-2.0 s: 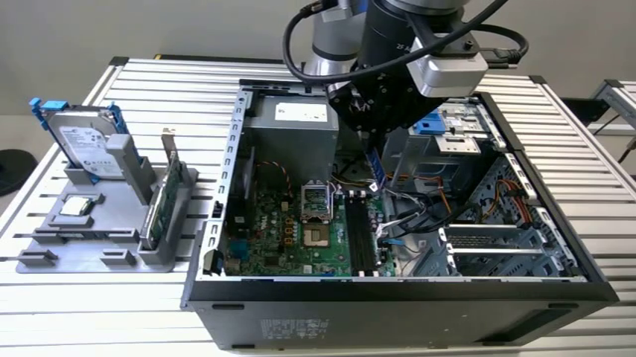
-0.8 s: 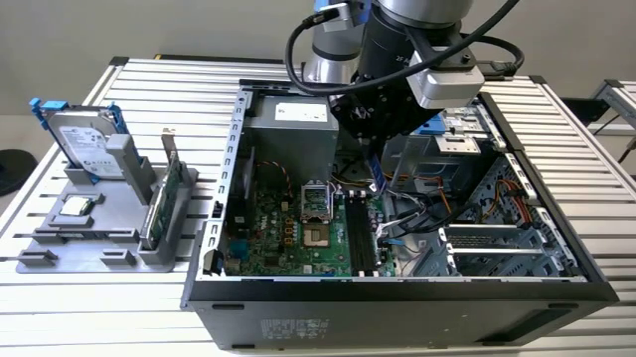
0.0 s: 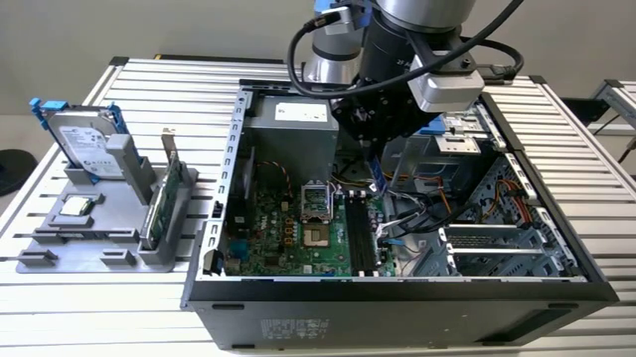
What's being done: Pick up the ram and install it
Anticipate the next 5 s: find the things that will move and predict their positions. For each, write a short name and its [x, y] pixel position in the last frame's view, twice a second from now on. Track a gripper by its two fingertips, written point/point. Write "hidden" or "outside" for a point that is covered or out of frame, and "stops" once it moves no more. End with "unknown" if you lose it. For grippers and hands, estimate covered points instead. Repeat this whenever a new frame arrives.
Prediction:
blue RAM stick: [377, 171] [377, 172] [378, 174] [378, 175] [378, 176] [378, 177] [379, 178] [379, 180] stops

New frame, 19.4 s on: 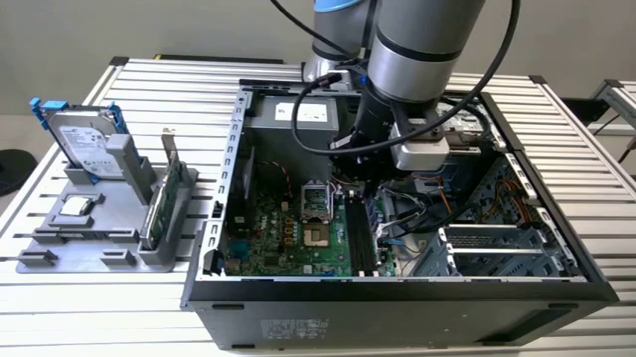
blue RAM stick: [371, 209] [371, 211] [372, 214] [372, 217] [372, 219] [372, 221] [372, 223] [372, 225] [372, 227] stops
gripper: [367, 193]/[367, 193] [369, 195]/[369, 195] [371, 198]/[371, 198] [371, 201]/[371, 201] [371, 204]/[371, 204] [371, 206]/[371, 206] [372, 209]/[372, 209] [373, 210]/[373, 210] [373, 212]/[373, 212] stops

